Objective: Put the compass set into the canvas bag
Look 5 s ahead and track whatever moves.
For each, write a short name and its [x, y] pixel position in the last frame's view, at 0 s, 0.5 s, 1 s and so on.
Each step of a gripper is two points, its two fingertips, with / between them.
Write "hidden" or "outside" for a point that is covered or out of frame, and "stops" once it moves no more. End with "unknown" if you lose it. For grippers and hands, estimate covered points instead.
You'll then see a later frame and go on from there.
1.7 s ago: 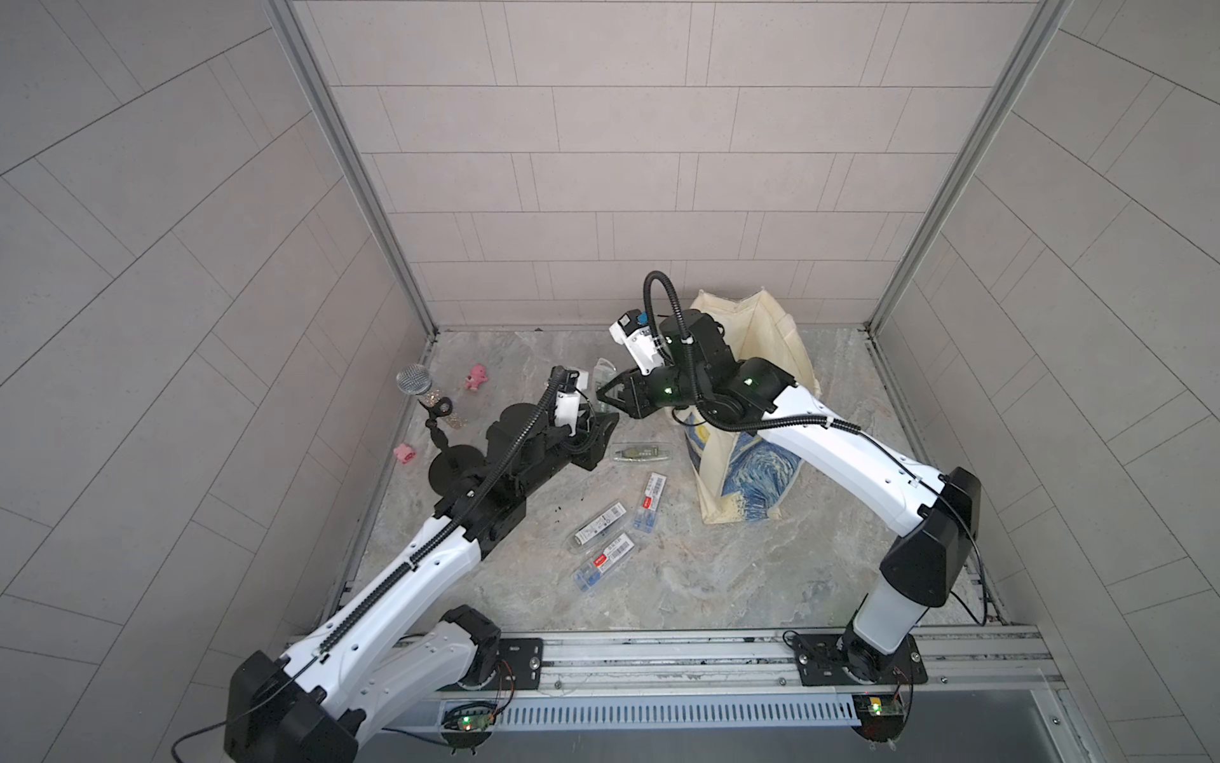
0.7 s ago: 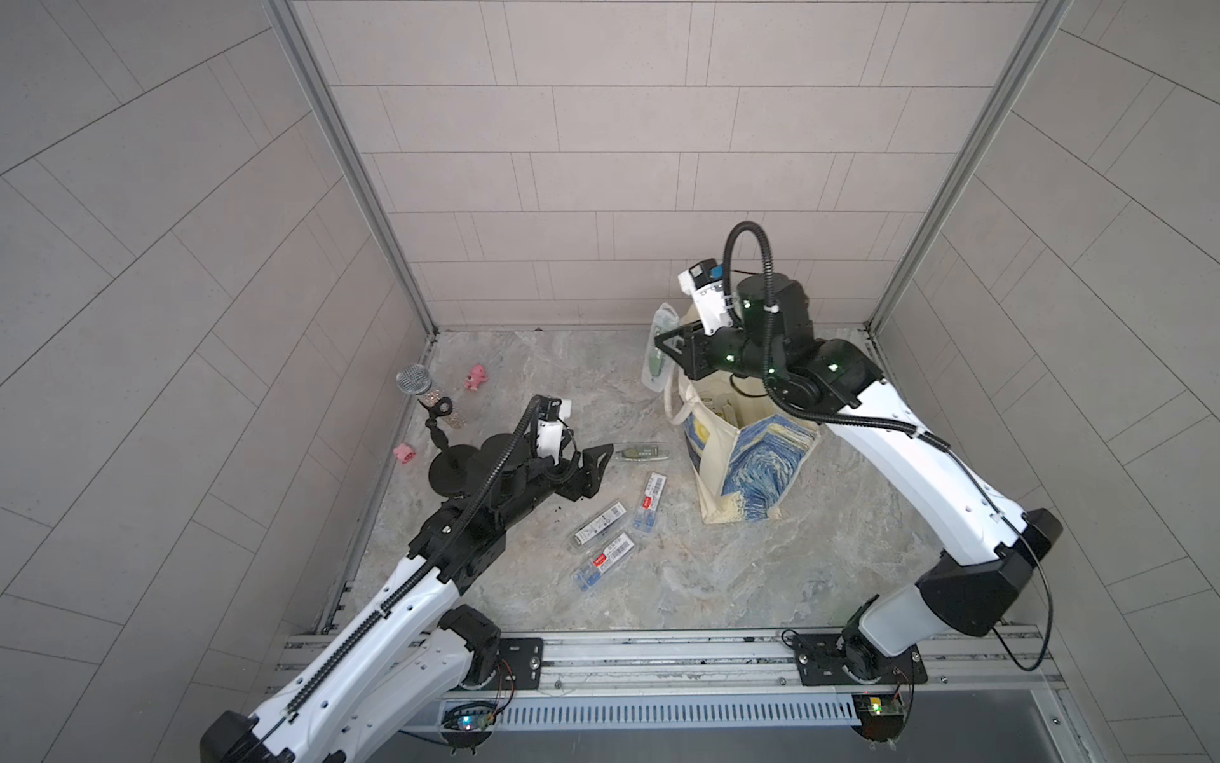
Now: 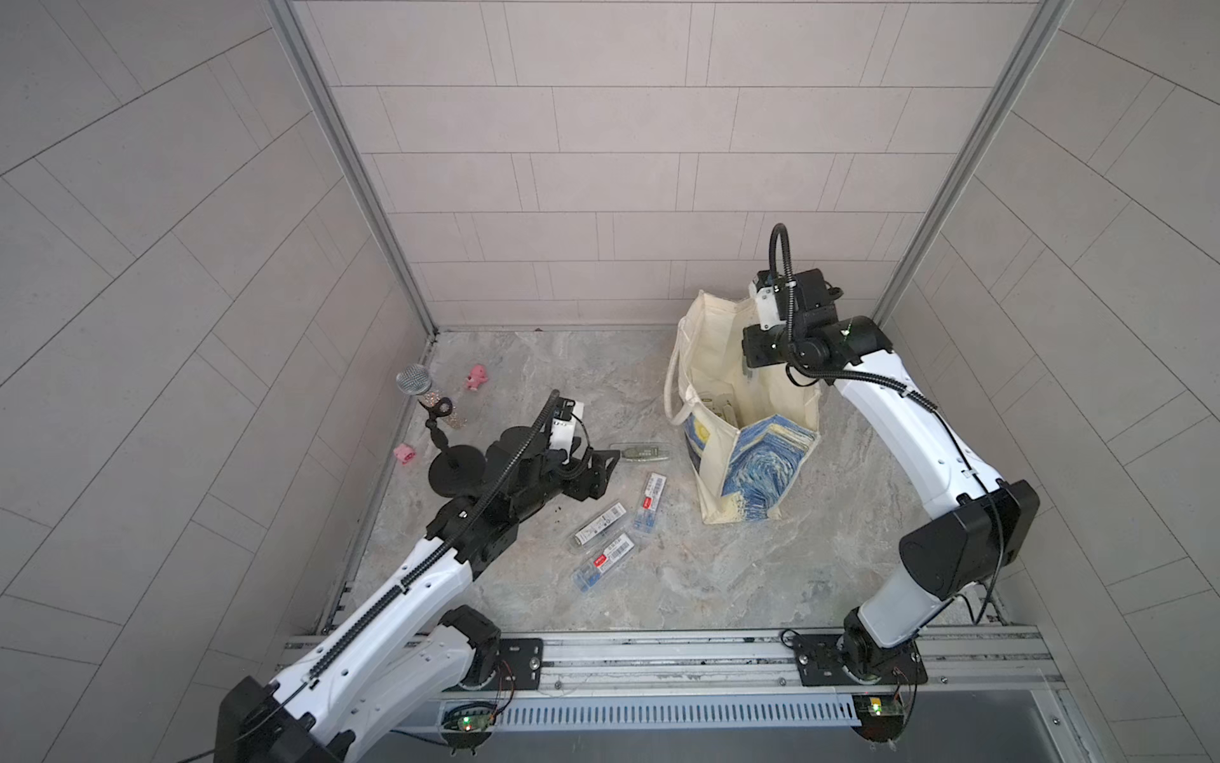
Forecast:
clear compass case with green insert: [749, 359] [743, 387] [739, 407] [737, 412] [732, 412] stops
clear compass case with white label: [600, 523] [600, 523] [600, 523] [600, 523] [600, 523] [600, 523] [600, 523] hidden hidden hidden [614, 437]
left gripper: [593, 448]/[620, 452] [592, 448]/[618, 453] [591, 448]/[618, 453] [591, 448]/[617, 452] [586, 449]/[612, 453] [576, 468]/[600, 475] [581, 507]/[604, 518] [591, 521]/[609, 535] [594, 520]/[607, 532] [599, 498]/[612, 507] [606, 465]/[623, 472]
right gripper: [743, 345]/[753, 341] [736, 376]/[746, 372] [731, 397]/[740, 393] [727, 401]/[738, 397] [725, 400]/[742, 394] [736, 373]/[750, 364] [748, 353]/[756, 341] [741, 360]/[748, 349] [740, 359]/[747, 349] [735, 357]/[744, 348] [699, 366]/[708, 356]

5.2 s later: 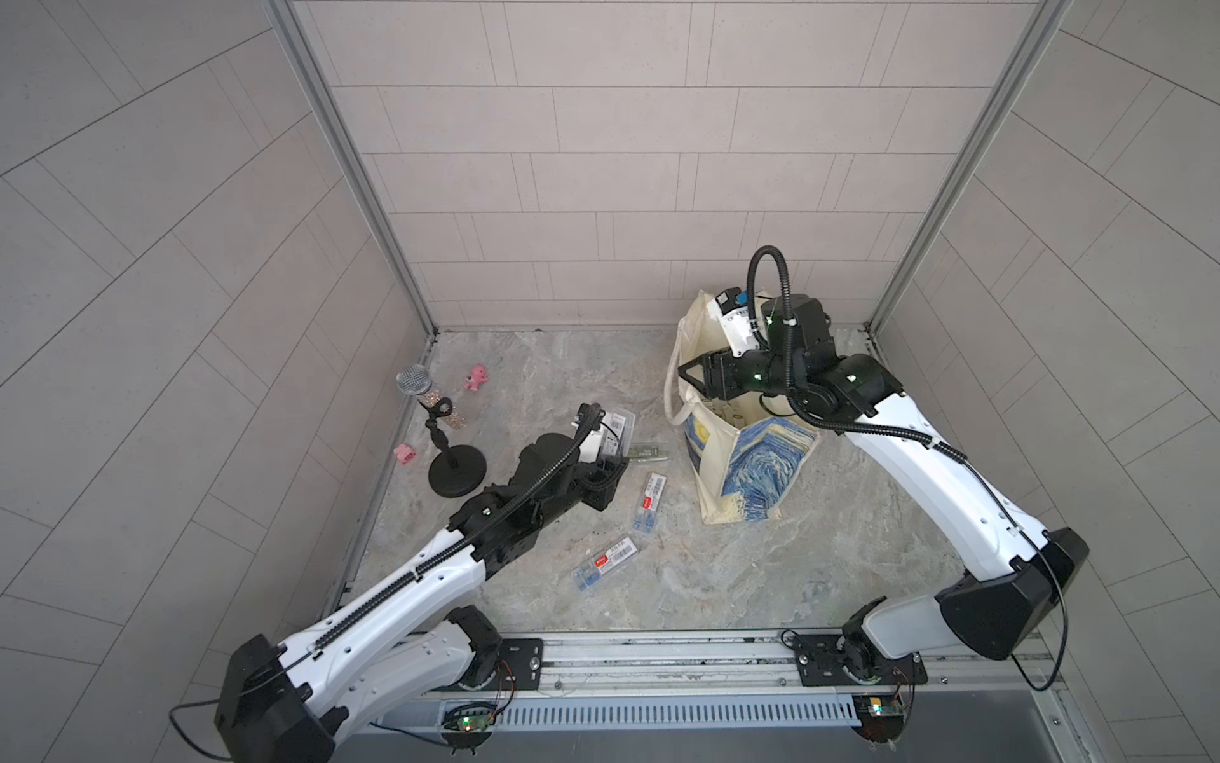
clear compass case with white label: [614, 437] [620, 419] [623, 410] [641, 397] [686, 363] [731, 330] [765, 344] [758, 370] [746, 394] [740, 407] hidden
left gripper: [608, 452]/[627, 458] [613, 436]/[636, 442] [616, 429]/[640, 435] [614, 435]/[641, 440] [609, 449]/[636, 454] [604, 464]/[631, 468] [601, 471]/[628, 474] stops
right gripper: [677, 372]/[686, 362] [638, 395]/[649, 385] [617, 410]/[628, 400] [633, 398]/[643, 393] [678, 364]/[687, 359] [722, 330]/[731, 325] [758, 334]/[766, 328] [752, 355]/[761, 349] [737, 380]/[747, 376] [730, 396]/[740, 392] [724, 404]/[737, 399]

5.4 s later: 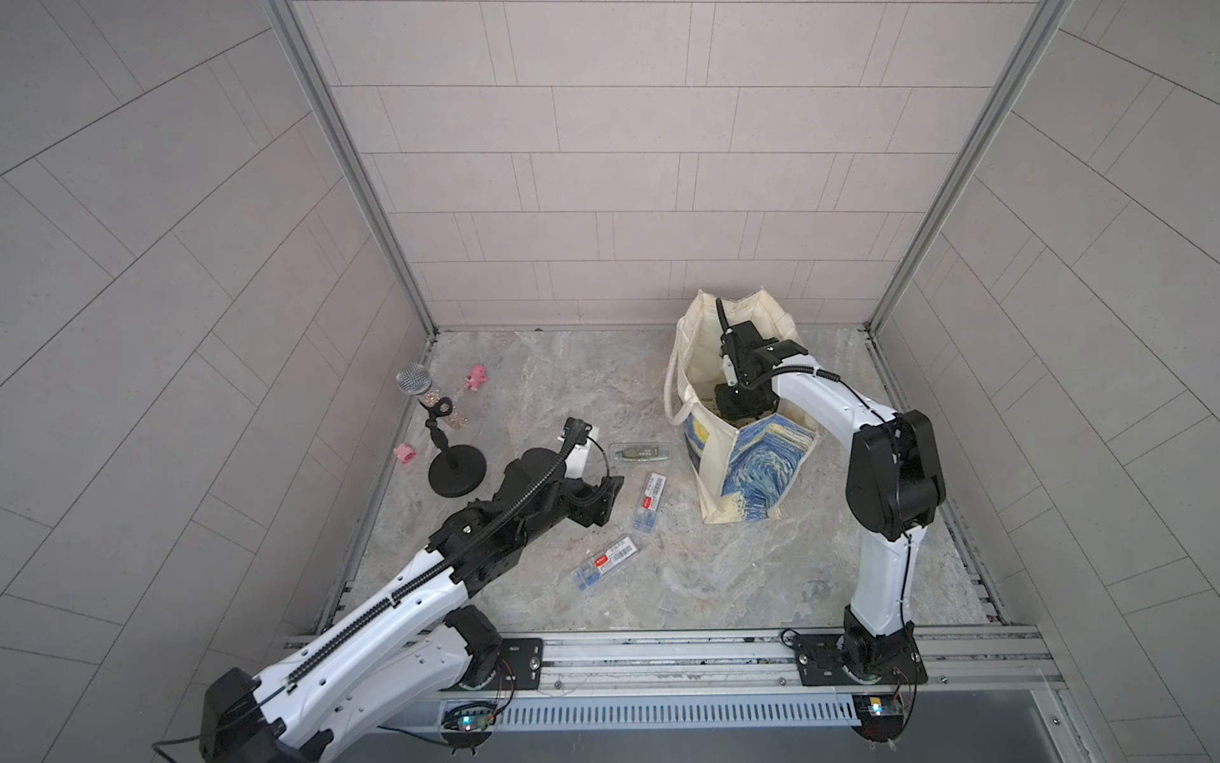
blue compass case with red label: [606, 563] hidden hidden hidden hidden hidden hidden [605, 477] [623, 448] [633, 433] [630, 432]
left gripper: [599, 471]/[623, 477] [597, 501]/[620, 511] [596, 531]/[617, 546] [595, 561]/[614, 580] [593, 555]/[608, 569] [593, 542]/[606, 551] [589, 518]/[607, 526] [595, 491]/[618, 498] [612, 465]/[636, 471] [621, 452]/[644, 460] [619, 450]/[643, 458]
right gripper: [719, 406]/[736, 401] [726, 394]/[740, 386] [734, 381]/[745, 371] [742, 368]/[749, 357] [739, 367]/[746, 355] [736, 366]/[745, 355] [728, 369]/[737, 357] [718, 368]/[728, 357] [691, 374]/[702, 363] [652, 394]/[663, 384] [630, 414]/[641, 403]

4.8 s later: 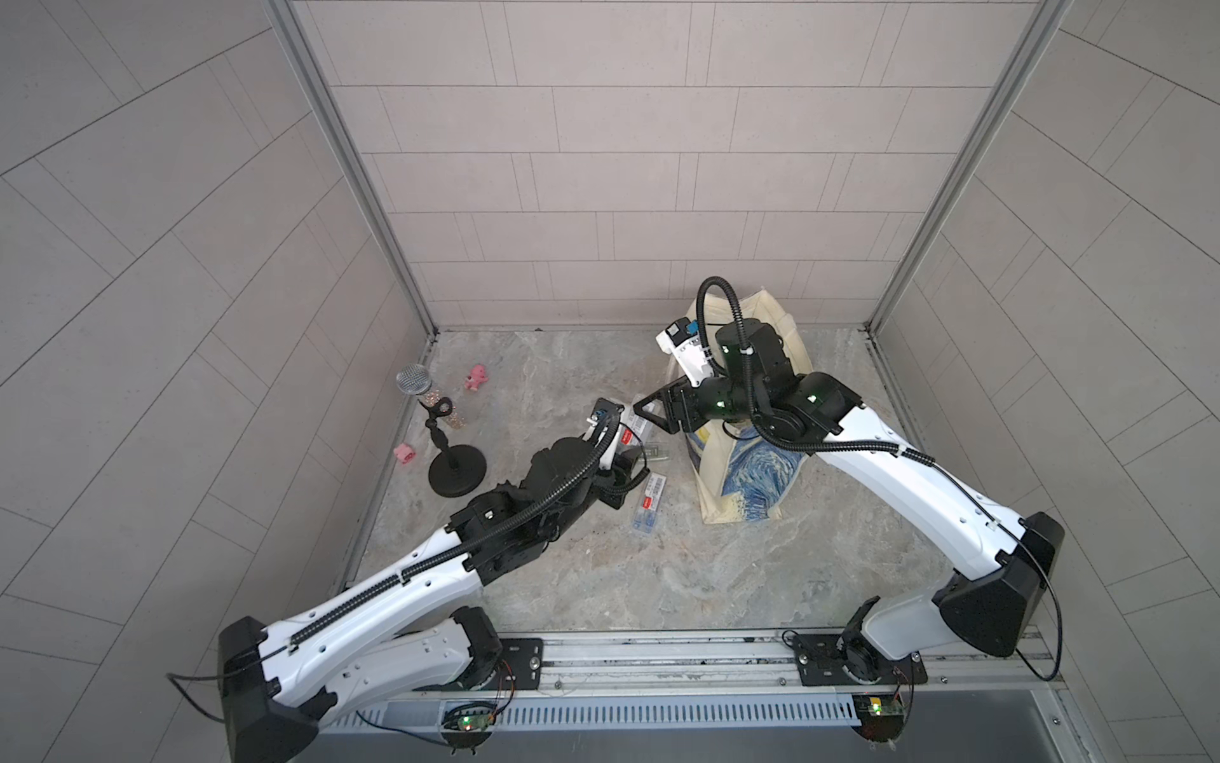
blue compass case with red label: [631, 433] [629, 431] [629, 431] [629, 429] [669, 386] [720, 336] [738, 347] [755, 359] [738, 393] [736, 401] [730, 401]
left gripper: [620, 452]/[644, 460] [618, 448]/[642, 456] [618, 448]/[642, 456] [612, 448]/[640, 456] [602, 456]/[630, 461] [594, 460]/[621, 466] stops
right gripper: [633, 410]/[644, 399] [627, 419]/[637, 408] [625, 414]/[635, 408] [627, 412]/[635, 408] [669, 370]/[677, 365] [722, 321]/[731, 315] [737, 331]/[747, 325] [753, 341]/[762, 336] [734, 370]/[743, 366] [728, 383]/[738, 380] [724, 389]/[736, 383]

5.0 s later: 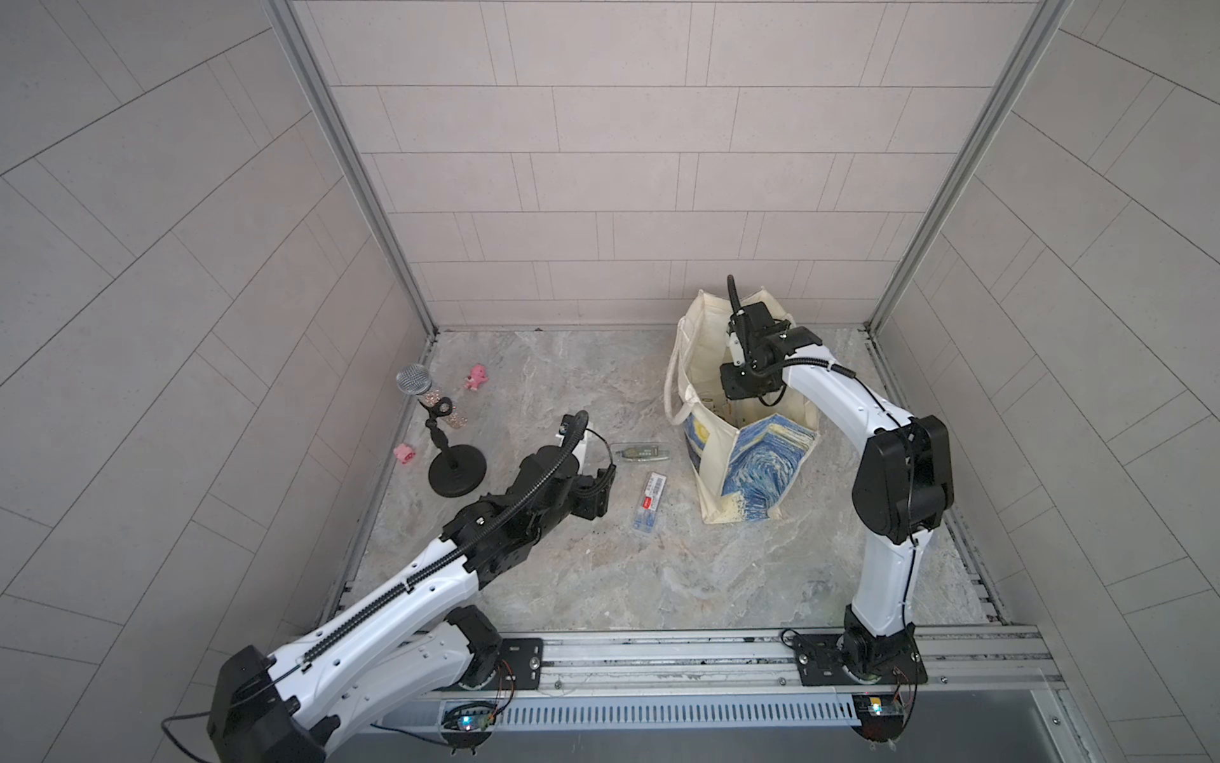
blue compass case with red label: [650, 502] [650, 502] [650, 502] [650, 502] [650, 502] hidden hidden hidden [612, 475] [612, 458] [612, 433]
left gripper: [589, 464]/[616, 467] [589, 464]/[616, 467] [590, 463]/[616, 467] [602, 470]/[628, 476] [631, 492]/[656, 502] [640, 505]/[667, 515] [640, 507]/[660, 515] [633, 507]/[650, 515] [613, 496]/[632, 502] [603, 474]/[623, 480] [600, 454]/[621, 460]
right gripper: [724, 389]/[736, 383] [725, 382]/[739, 375] [731, 369]/[745, 361] [748, 350]/[757, 339] [755, 353]/[762, 343] [755, 355]/[762, 345] [753, 355]/[762, 345] [752, 355]/[761, 345] [734, 357]/[743, 348] [679, 380]/[688, 369] [614, 412]/[623, 400]

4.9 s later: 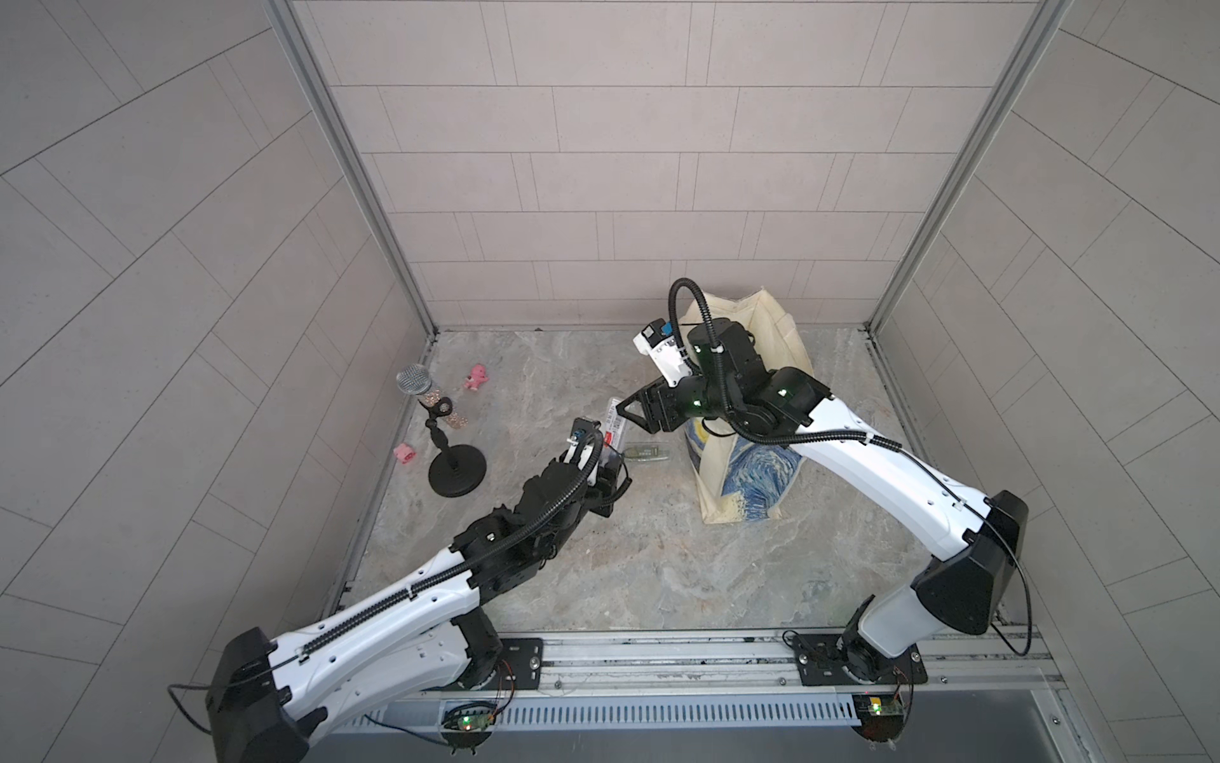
blue compass case with red label: [612, 433] [612, 433] [604, 433] [621, 411] [719, 344] [735, 373] [730, 395] [723, 402] stops
left gripper: [600, 454]/[621, 460] [600, 454]/[621, 460] [593, 452]/[620, 458] [591, 455]/[620, 459] [601, 467]/[628, 473] [609, 472]/[634, 480] [612, 473]/[636, 481] [610, 472]/[636, 480] [606, 469]/[633, 476] [599, 461]/[626, 468] [603, 438]/[625, 448]
right gripper: [616, 410]/[625, 399] [602, 422]/[612, 412] [602, 412]/[610, 406] [618, 392]/[625, 386] [719, 326]/[728, 322] [737, 349]/[747, 345] [729, 377]/[738, 373] [721, 388]/[733, 383] [720, 388]/[736, 382] [732, 370]/[744, 360] [739, 365]/[749, 353]

